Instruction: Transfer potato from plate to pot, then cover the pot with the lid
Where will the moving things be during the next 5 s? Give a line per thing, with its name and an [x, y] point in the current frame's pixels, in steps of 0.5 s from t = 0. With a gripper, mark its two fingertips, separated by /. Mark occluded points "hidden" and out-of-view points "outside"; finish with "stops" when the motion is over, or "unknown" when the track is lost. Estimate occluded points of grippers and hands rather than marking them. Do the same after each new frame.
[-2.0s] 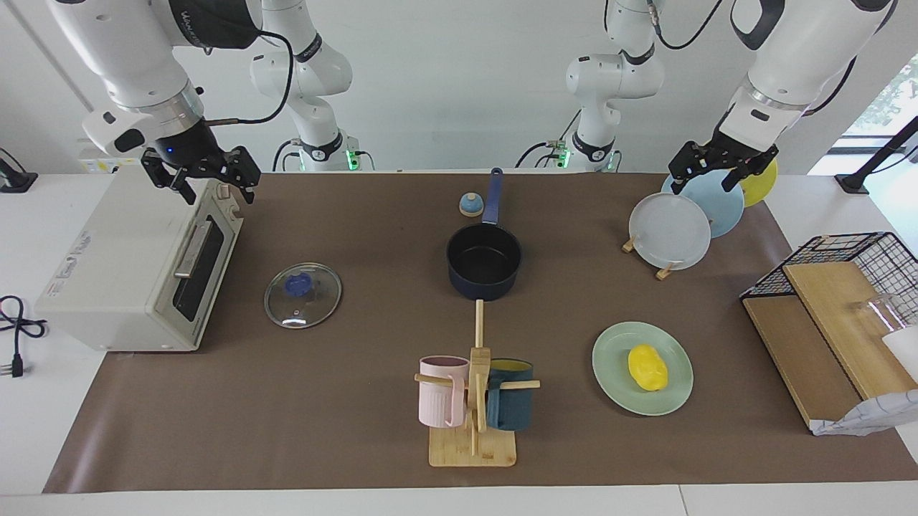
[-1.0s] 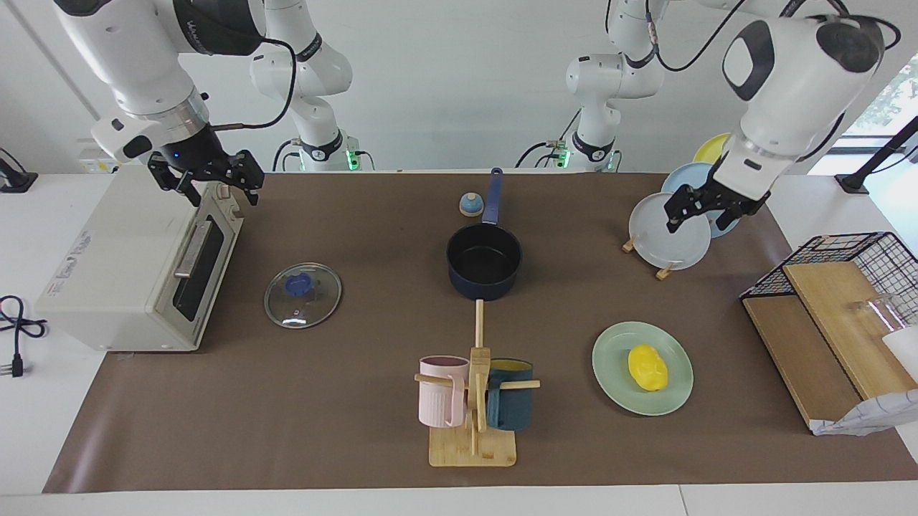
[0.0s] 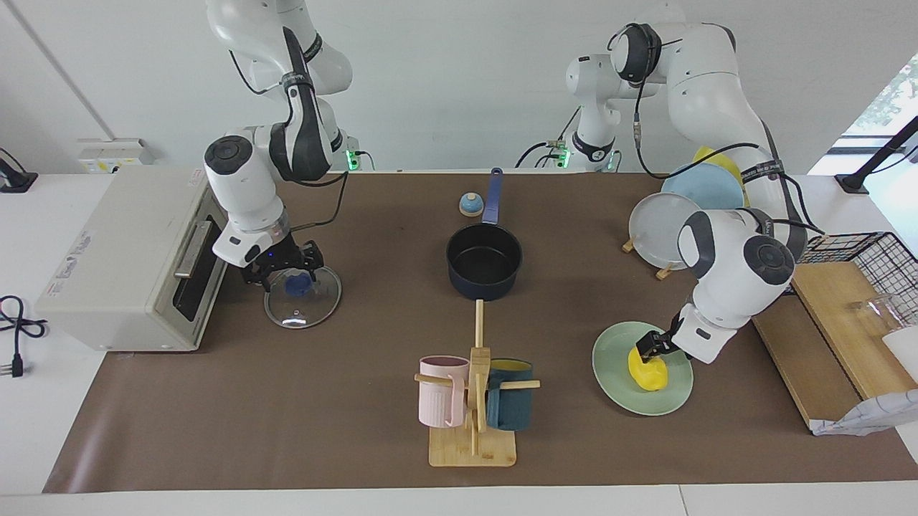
yellow potato: [647, 367] [647, 368] [649, 371] [650, 368] [637, 332] [556, 249] [501, 249] [489, 253] [484, 258] stops
glass lid with blue knob: [303, 295] [303, 295] [303, 295] [303, 293] [302, 285] [301, 259] [342, 250] [346, 250] [348, 251] [349, 251] [364, 248]
robot's left gripper: [646, 360]/[687, 355] [637, 366]/[678, 362] [631, 369]/[672, 366] [635, 372]/[663, 370] [623, 328]/[652, 324] [532, 249]/[561, 246] [482, 251]/[509, 250] [474, 252]/[500, 252] [468, 262]/[493, 263] [464, 259]/[500, 261] [490, 251]/[530, 252]
robot's right gripper: [270, 289]/[312, 279] [278, 290]/[318, 281] [280, 290]/[318, 280] [286, 290]/[313, 283] [285, 283]/[313, 275] [279, 251]/[310, 243] [325, 241]/[356, 234] [329, 242]/[360, 235] [330, 242]/[361, 235] [330, 242]/[361, 235] [343, 240]/[374, 234]

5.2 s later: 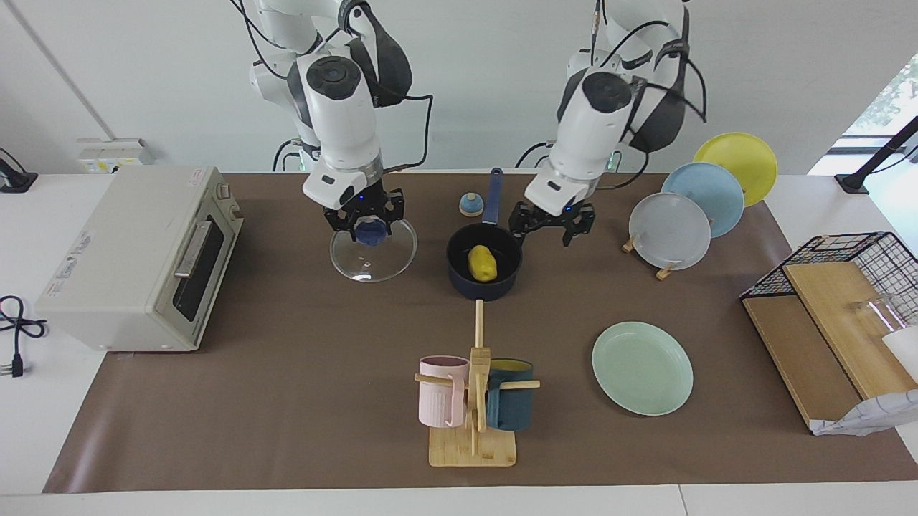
glass lid with blue knob: [373, 247] [449, 243] [490, 248] [493, 251] [489, 251] stops
robot's left gripper: [526, 243]/[568, 243] [664, 224]/[711, 223] [686, 209]/[732, 206] [686, 194]/[734, 192] stops
robot's right gripper: [357, 238]/[388, 233] [441, 226]/[470, 223] [483, 242]/[511, 241] [480, 244]/[508, 243] [477, 241]/[504, 241] [474, 240]/[502, 240] [471, 241]/[498, 241] [471, 242]/[498, 243] [470, 243]/[499, 243] [461, 245]/[501, 246] [402, 235]/[448, 236]

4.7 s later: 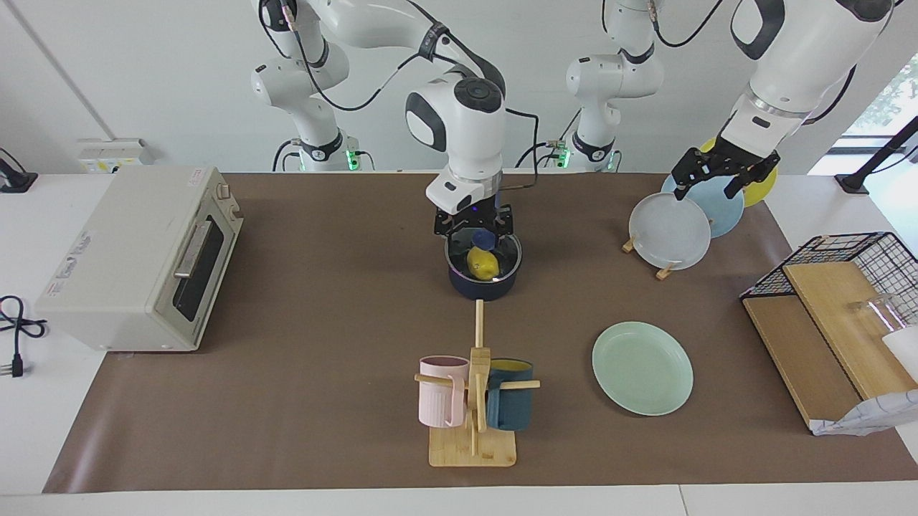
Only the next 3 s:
robot's right gripper: [450, 245]/[492, 246] [347, 219]/[396, 221] [261, 184]/[314, 184] [236, 184]/[288, 187] [220, 182]/[272, 187] [212, 183]/[264, 188] [196, 185]/[247, 187]

